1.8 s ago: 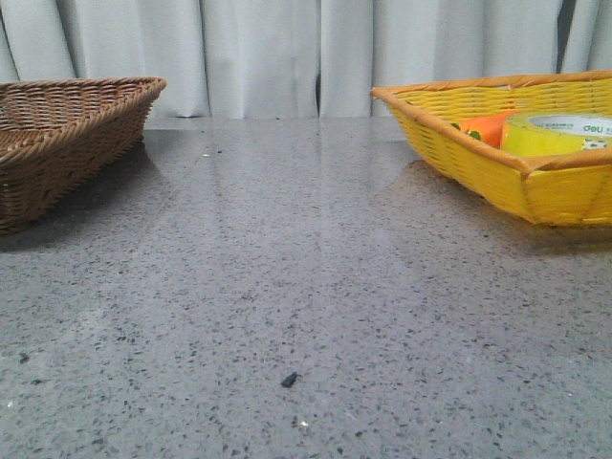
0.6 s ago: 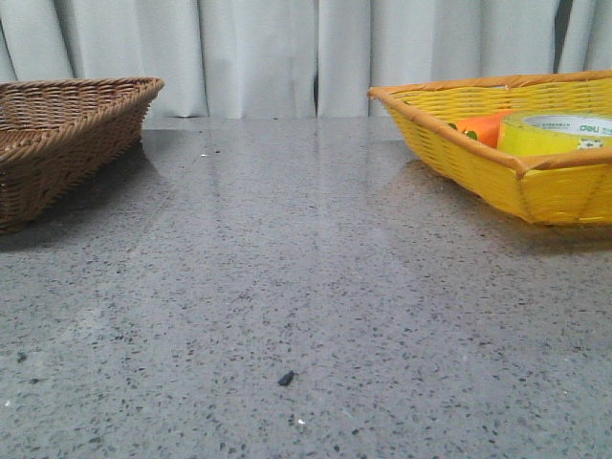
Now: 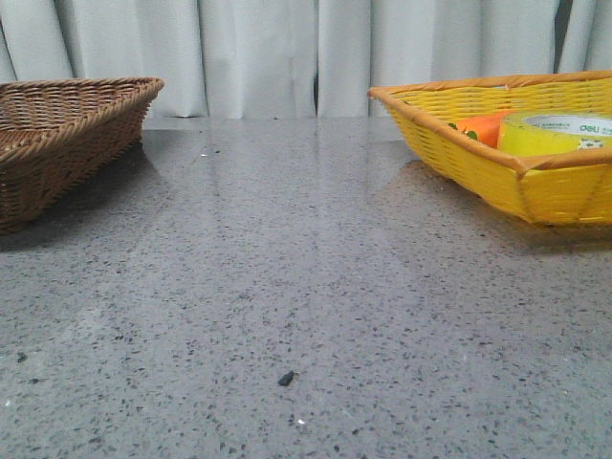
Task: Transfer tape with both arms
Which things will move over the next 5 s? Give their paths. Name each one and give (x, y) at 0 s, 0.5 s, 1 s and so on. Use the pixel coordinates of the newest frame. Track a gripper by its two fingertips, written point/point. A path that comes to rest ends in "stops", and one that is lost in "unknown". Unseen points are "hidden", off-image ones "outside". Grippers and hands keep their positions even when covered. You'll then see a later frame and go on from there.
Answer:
yellow tape roll: (563, 150) (563, 150) (563, 150) (563, 150) (563, 150) (563, 150) (563, 150) (563, 150) (542, 19) (353, 66) (266, 125)
right gripper: outside outside outside outside outside outside outside (491, 149)/(555, 144) outside (209, 68)/(238, 61) outside

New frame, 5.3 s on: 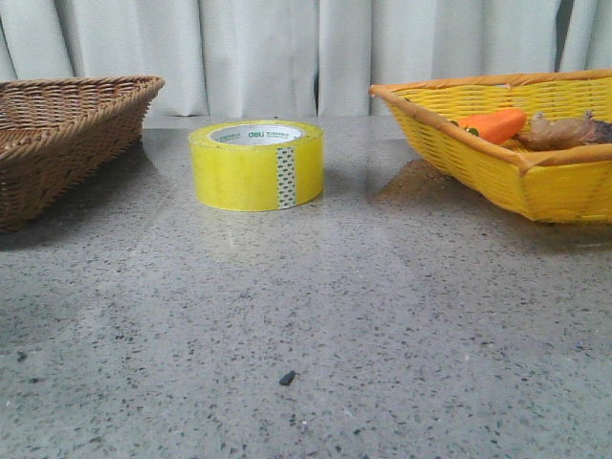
yellow tape roll: (255, 165) (255, 165) (255, 165) (255, 165) (259, 131) (276, 34) hidden (4, 124) (1, 132) stops
left gripper: outside outside outside outside (207, 120)/(237, 123) (220, 25)/(244, 23) outside outside outside outside outside

